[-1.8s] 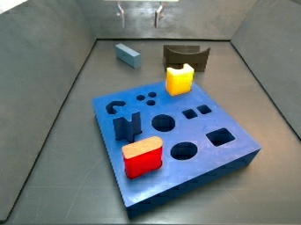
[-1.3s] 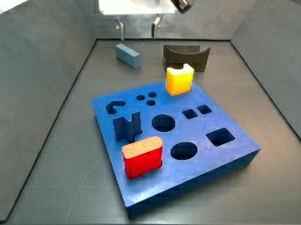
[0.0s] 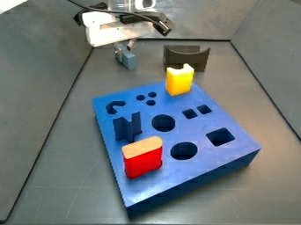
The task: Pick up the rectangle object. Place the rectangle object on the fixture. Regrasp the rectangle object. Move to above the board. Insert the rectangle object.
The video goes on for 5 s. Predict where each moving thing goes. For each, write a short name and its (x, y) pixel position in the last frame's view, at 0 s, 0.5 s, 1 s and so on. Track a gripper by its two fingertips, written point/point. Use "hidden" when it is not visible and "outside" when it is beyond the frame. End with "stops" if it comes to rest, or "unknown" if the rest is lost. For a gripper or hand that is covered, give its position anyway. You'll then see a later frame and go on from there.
light blue rectangular block: (126, 57) (125, 57) (123, 57) (122, 57) (123, 56) (123, 54) (124, 52) (125, 52) (127, 48) (127, 34) (125, 19)
gripper: (132, 58)/(119, 62) (131, 58)/(121, 61) (129, 58)/(118, 61) (128, 58)/(117, 61) (130, 55)/(119, 58) (129, 55)/(118, 58) (130, 54)/(119, 57) (131, 53)/(120, 56) (133, 51)/(122, 54) (133, 37)/(121, 40) (131, 21)/(119, 23)

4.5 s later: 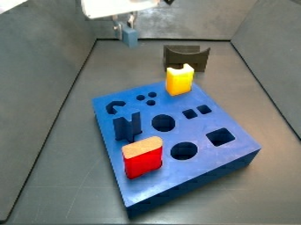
light blue rectangular block: (127, 34) (125, 19) (132, 20) (139, 20) (148, 23) (163, 26) (180, 8) (186, 3) (188, 0) (187, 6) (186, 23)
gripper: (133, 37)/(121, 40) (131, 21)/(119, 23) (130, 3)/(117, 5) (142, 17)/(129, 18) (156, 25)/(144, 26) (169, 30)/(157, 31) (190, 7)/(177, 8) (195, 3)/(182, 3) (195, 3)/(181, 3) (195, 6)/(181, 6) (192, 32)/(180, 32)

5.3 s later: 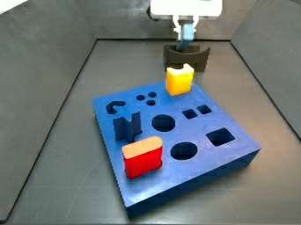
light blue rectangular block: (186, 38) (187, 43) (186, 47) stops
gripper: (192, 43)/(180, 43) (193, 49)/(181, 49) (202, 40)/(175, 39) (206, 20)/(177, 19) (213, 5)/(180, 2) (217, 2)/outside (216, 3)/outside (214, 4)/outside (213, 3)/outside (212, 2)/outside (212, 1)/outside

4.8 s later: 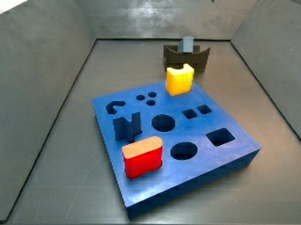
light blue rectangular block: (186, 47) (186, 47) (186, 47) (186, 47) (186, 47) (186, 47) (186, 47) (186, 47) hidden (191, 29) (197, 12)
gripper: (212, 2)/outside outside outside outside outside (206, 6)/(174, 5) (201, 29)/(172, 28) (198, 46)/(171, 46) (190, 54)/(178, 54) (198, 37)/(185, 38) (207, 13)/(192, 14)

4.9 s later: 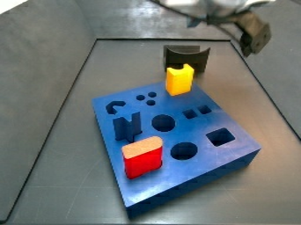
light blue rectangular block: (196, 15) (199, 0) hidden hidden (163, 14) (161, 18) (158, 26) (157, 29) (158, 31) (159, 32) (165, 36)
gripper: (204, 19)/(190, 21) outside outside outside (186, 2)/(165, 0) (170, 27)/(147, 26) (169, 31)/(146, 29) (169, 33)/(146, 31) (169, 34)/(146, 32) (173, 36)/(149, 33) (179, 40)/(153, 37)

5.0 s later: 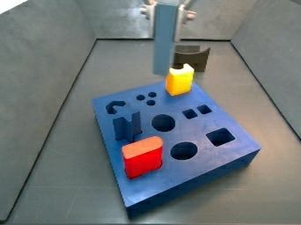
light blue rectangular block: (165, 36) (185, 45) (193, 53) (207, 66) (218, 82) (228, 99) (235, 112) (234, 110) (232, 108) (230, 111) (229, 116)
gripper: (179, 40)/(153, 37) (201, 52)/(174, 47) (204, 61)/(179, 54) (217, 74)/(193, 66) (221, 90)/(201, 79) (231, 108)/(211, 96) (243, 114)/(222, 102) (240, 116)/(221, 103) (240, 118)/(220, 104) (238, 118)/(219, 104) (235, 122)/(216, 108)

